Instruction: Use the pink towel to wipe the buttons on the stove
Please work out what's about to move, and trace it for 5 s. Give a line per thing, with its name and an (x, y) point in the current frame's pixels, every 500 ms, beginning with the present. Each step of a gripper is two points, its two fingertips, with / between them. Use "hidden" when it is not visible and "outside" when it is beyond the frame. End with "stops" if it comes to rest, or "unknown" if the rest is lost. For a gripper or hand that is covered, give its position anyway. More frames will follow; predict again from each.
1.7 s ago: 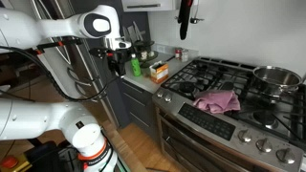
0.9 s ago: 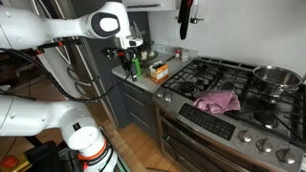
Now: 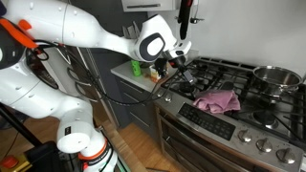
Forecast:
pink towel: (218, 101) (218, 101) (218, 101) (218, 101) (218, 101) (219, 102) (220, 105) (222, 114) (221, 119) (211, 113) (203, 109)
gripper: (193, 84)/(187, 76) (197, 86)/(190, 78) (202, 90)/(195, 81) (213, 97)/(204, 89) (215, 98)/(207, 92) (215, 100)/(212, 98) (219, 105)/(217, 104) (226, 120)/(225, 118) (220, 122)/(218, 120) (202, 117)/(201, 115) (192, 110)/(190, 109)

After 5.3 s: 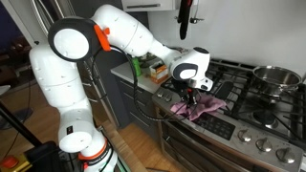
pink towel: (198, 107) (203, 109) (210, 113) (218, 118) (216, 117) (203, 109) (192, 104) (195, 113) (212, 124) (206, 119) (201, 115)
gripper: (188, 109)/(187, 107) (189, 110)/(188, 108) (198, 117)/(197, 115) (210, 125)/(210, 122) (206, 119)/(206, 117) (193, 109)/(192, 107) (182, 107)/(182, 105) (185, 117)/(185, 115) (198, 127)/(199, 125) (202, 131)/(203, 129) (187, 117)/(187, 115)

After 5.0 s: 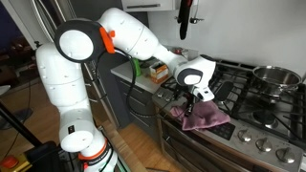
pink towel: (201, 115) (193, 110) (199, 115) (215, 123) (222, 121) (220, 110) (220, 102) (217, 105) (213, 109) stops
gripper: (187, 117)/(187, 115) (180, 113)/(179, 111) (185, 117)/(185, 116) (201, 125)/(202, 123) (207, 122)/(208, 120) (207, 100)/(207, 99) (209, 89)/(208, 87) (212, 85)/(210, 81) (205, 84)/(200, 76) (187, 84)/(182, 75) (179, 85)/(177, 75)

